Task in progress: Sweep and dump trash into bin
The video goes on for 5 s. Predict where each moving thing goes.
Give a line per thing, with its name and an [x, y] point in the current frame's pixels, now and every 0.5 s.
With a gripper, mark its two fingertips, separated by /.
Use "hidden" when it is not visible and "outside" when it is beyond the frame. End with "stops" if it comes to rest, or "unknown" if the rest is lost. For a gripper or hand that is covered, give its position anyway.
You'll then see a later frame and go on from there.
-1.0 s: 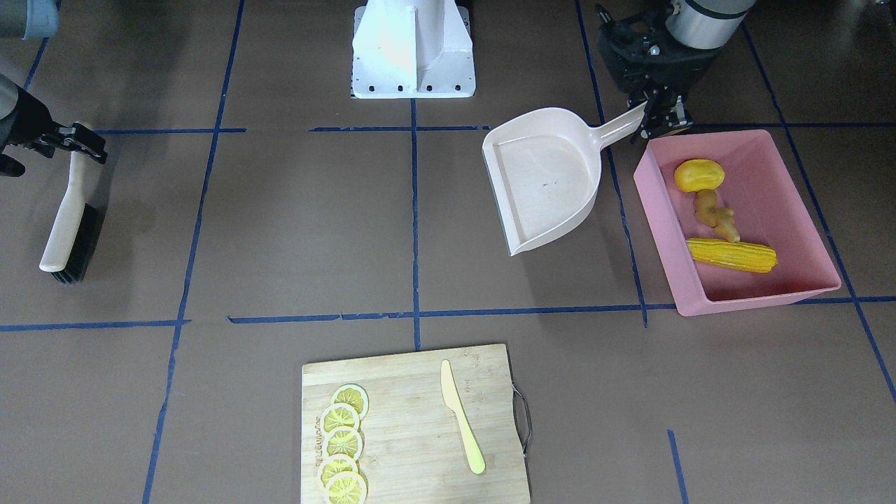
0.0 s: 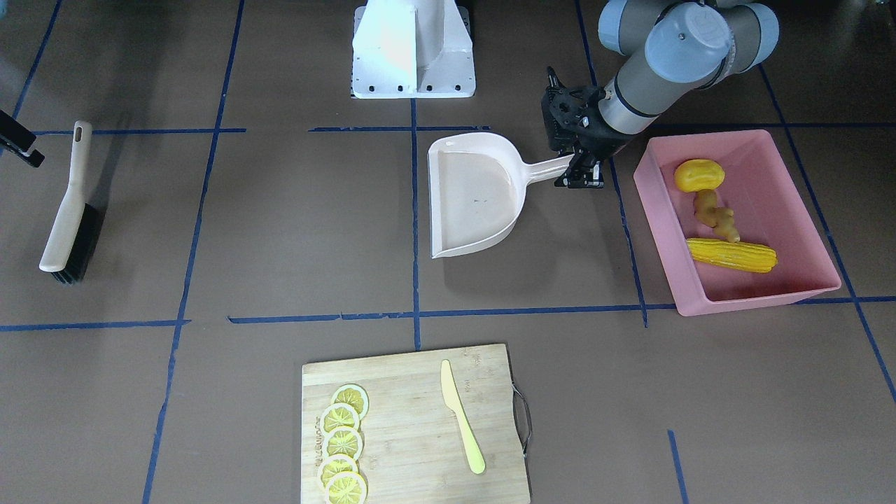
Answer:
white dustpan: [482, 192] [492, 197] [502, 202] stops
robot's left gripper: [558, 186]/[555, 170] [566, 192]/[564, 176] [572, 195]/[568, 174] [575, 196]/[567, 150] [641, 195]/[622, 146] [783, 230]/[740, 188] outside outside outside stops
robot's right gripper: [41, 163]/outside [37, 164]/outside [37, 163]/outside [32, 165]/outside [15, 170]/outside [7, 174]/outside [13, 176]/outside outside outside outside outside

